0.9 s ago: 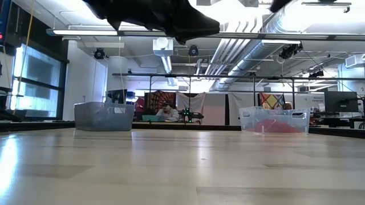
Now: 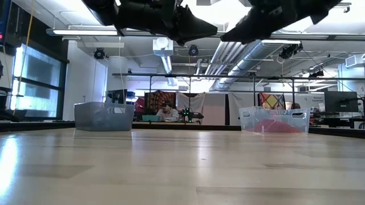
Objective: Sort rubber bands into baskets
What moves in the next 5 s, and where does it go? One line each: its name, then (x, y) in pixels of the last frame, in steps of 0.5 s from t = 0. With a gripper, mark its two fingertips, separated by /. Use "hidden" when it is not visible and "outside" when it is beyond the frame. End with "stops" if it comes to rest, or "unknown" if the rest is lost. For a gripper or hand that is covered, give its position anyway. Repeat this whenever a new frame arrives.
robot's left gripper: (217, 31)/(217, 30) (215, 30)/(215, 30) (193, 24)/(193, 24) (148, 20)/(148, 20) (114, 39)/(114, 39) (98, 55)/(98, 54) (98, 56)/(98, 56) (99, 60)/(99, 60) stops
robot's right gripper: (222, 38)/(222, 38) (237, 41)/(237, 41) (255, 54)/(255, 54) (269, 57)/(269, 57) (277, 52)/(277, 52) (281, 63)/(281, 63) (279, 61)/(279, 61) stops

